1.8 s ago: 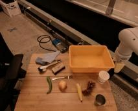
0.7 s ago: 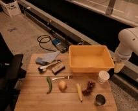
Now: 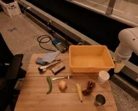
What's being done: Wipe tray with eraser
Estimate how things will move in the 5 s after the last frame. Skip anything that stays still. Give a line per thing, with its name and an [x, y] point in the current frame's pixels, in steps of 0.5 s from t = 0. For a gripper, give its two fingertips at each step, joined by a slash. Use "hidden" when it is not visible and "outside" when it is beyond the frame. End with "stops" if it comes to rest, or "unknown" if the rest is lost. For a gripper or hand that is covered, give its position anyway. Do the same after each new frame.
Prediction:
robot's right gripper: [115, 73]/[113, 61] [115, 73]/[113, 61] [115, 73]/[113, 61] [115, 72]/[113, 60] [108, 70]/[105, 58] [99, 69]/[94, 57] [92, 70]/[86, 57] [90, 67]/[83, 55] [75, 65]/[67, 55] [73, 64]/[65, 55] [67, 64]/[59, 55]

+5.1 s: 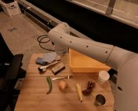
black and beige eraser: [58, 69] [58, 69] [58, 69] [58, 69] [58, 69] [58, 69] [58, 69] [57, 69] [56, 67] [55, 55] [61, 40]
robot's right gripper: [65, 65]/[57, 56] [61, 66]/[54, 58] [60, 67]/[53, 59] [57, 71]/[51, 63] [57, 73]/[51, 66] [58, 74]/[52, 67] [56, 72]/[54, 69] [55, 71]/[54, 71] [53, 68]/[53, 67] [52, 57]/[52, 56] [59, 42]/[59, 41]

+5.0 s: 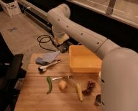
black and beige eraser: [61, 40] [75, 41] [81, 45] [84, 48] [87, 52] [90, 55] [90, 59] [90, 60] [88, 61] [87, 61] [88, 59]
robot's right gripper: [59, 42]/[59, 41] [74, 39]/[74, 39] [79, 47]/[79, 46] [79, 47]/[79, 46] [82, 48]/[82, 47] [87, 54]/[87, 53] [87, 59]/[87, 58] [87, 59]/[87, 58] [85, 60]/[85, 60] [84, 60]/[84, 60] [85, 58]/[85, 58]

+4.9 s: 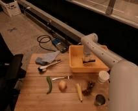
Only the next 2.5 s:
black and beige eraser: [89, 59] [87, 60] [85, 60] [88, 61] [87, 60] [85, 58]
robot's right gripper: [85, 59]/[85, 59] [84, 56]/[84, 56] [82, 60]/[82, 59] [85, 62]/[85, 62] [86, 58]/[86, 58] [82, 59]/[82, 58]

